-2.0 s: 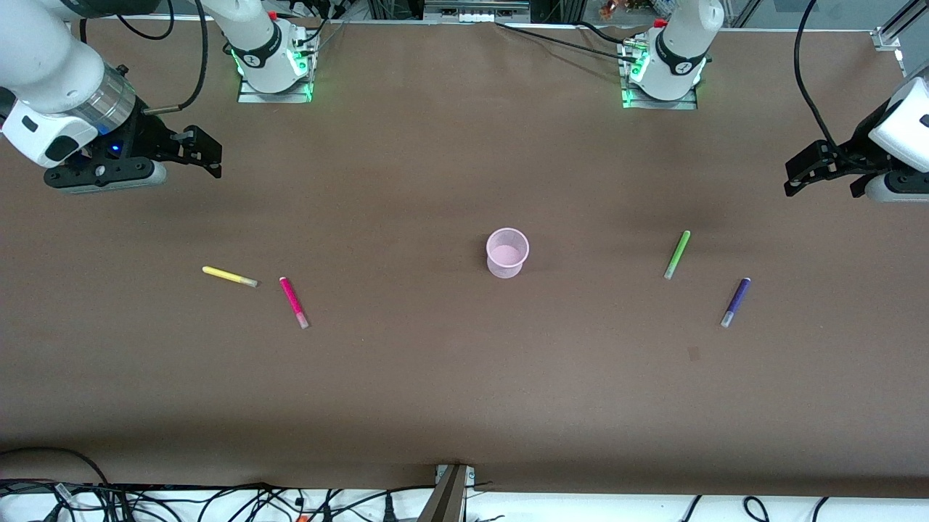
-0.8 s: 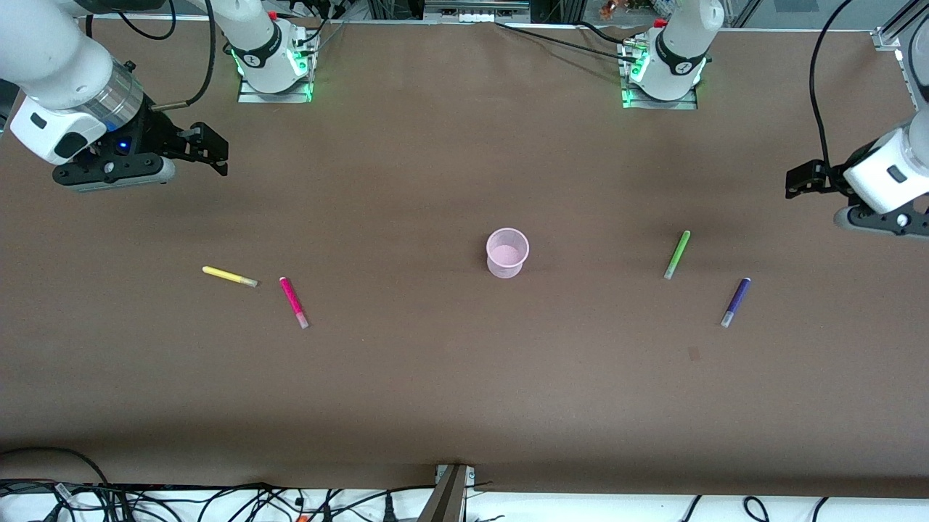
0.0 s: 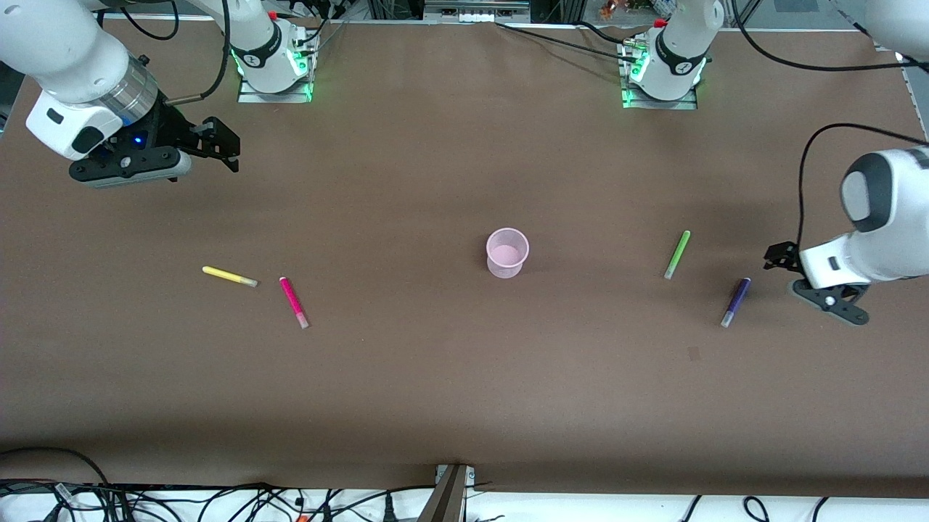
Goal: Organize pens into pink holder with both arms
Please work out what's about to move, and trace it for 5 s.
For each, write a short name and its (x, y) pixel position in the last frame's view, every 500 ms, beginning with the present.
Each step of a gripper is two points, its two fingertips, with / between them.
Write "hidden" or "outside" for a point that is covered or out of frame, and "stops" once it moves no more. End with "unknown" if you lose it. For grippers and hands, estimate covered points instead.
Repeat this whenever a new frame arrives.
purple pen: (736, 302) (736, 302) (736, 302) (735, 304) (734, 307) (728, 306) (665, 278) (602, 250) (550, 228) (539, 230) (522, 235)
robot's left gripper: (769, 263)/(810, 284) (746, 272)/(781, 295) (741, 277)/(764, 293) (745, 282)/(751, 286) (740, 281)/(746, 286) (750, 284)/(756, 290) (700, 263)/(705, 271) (625, 230)/(627, 238) (564, 210)/(564, 217) (560, 213)/(560, 219) (551, 222)/(552, 228)
robot's right gripper: (177, 177)/(233, 169) (175, 178)/(232, 169) (172, 178)/(229, 170) (175, 180)/(232, 171) (186, 184)/(242, 174) (203, 211)/(256, 202) (227, 237)/(275, 224) (250, 271)/(290, 251) (252, 294)/(286, 271) (252, 296)/(283, 274) (262, 290)/(288, 271)

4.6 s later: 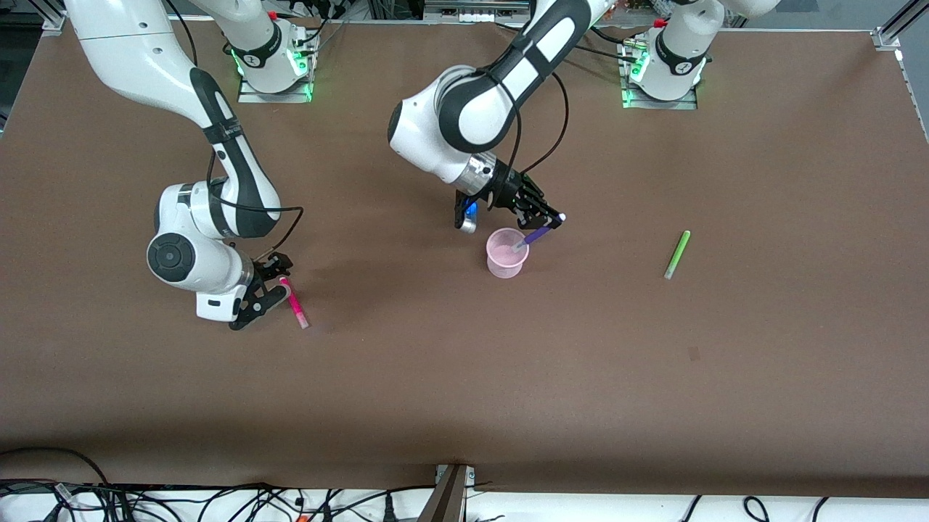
purple pen: (539, 232) (519, 235) (505, 241) (509, 252) stops
pink pen: (295, 302) (295, 302) (295, 302) (295, 302) (295, 302) (302, 296) (313, 282) (362, 252) (441, 217) (498, 207) (519, 217)
robot's left gripper: (558, 216)/(558, 222) (549, 224)/(550, 229) (540, 213)/(546, 234) (592, 218)/(619, 250) (686, 232)/(729, 262) (775, 227)/(828, 251) (794, 219)/(857, 227) (792, 184)/(854, 185) (791, 177)/(853, 177) stops
robot's right gripper: (253, 295)/(284, 273) (264, 288)/(287, 272) (267, 289)/(287, 274) (272, 289)/(289, 277) (278, 286)/(287, 280) (283, 283)/(289, 279) (302, 259)/(309, 256) (356, 221)/(362, 222) (449, 188)/(455, 192) (527, 178)/(531, 184) (538, 192)/(542, 198)

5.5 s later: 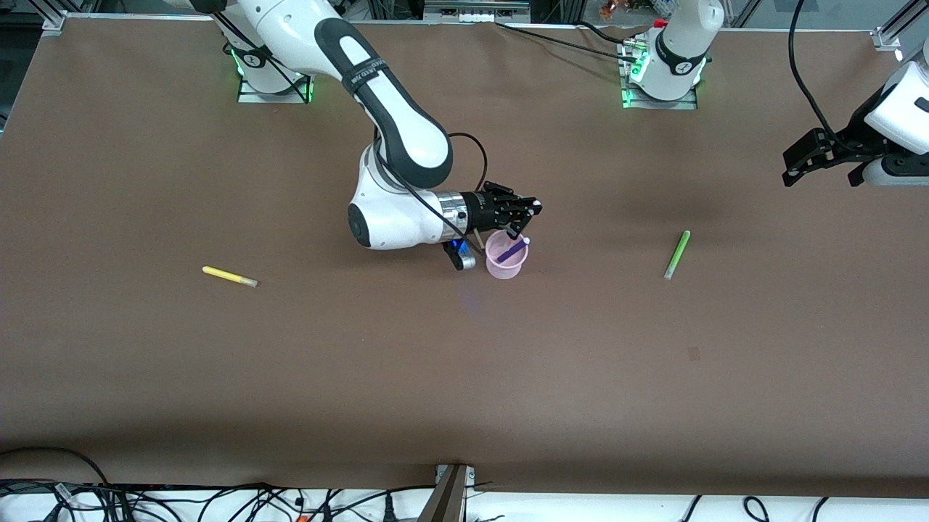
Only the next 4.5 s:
pink pen: (518, 228) (517, 234) (514, 240) (511, 246) stops
robot's right gripper: (535, 202)/(539, 208) (532, 205)/(537, 210) (528, 209)/(533, 214) (511, 205)/(532, 222) (474, 215)/(507, 225) (401, 253)/(439, 253) (322, 266)/(366, 257) (240, 223)/(291, 214) (190, 178)/(242, 169) (178, 175)/(232, 165)

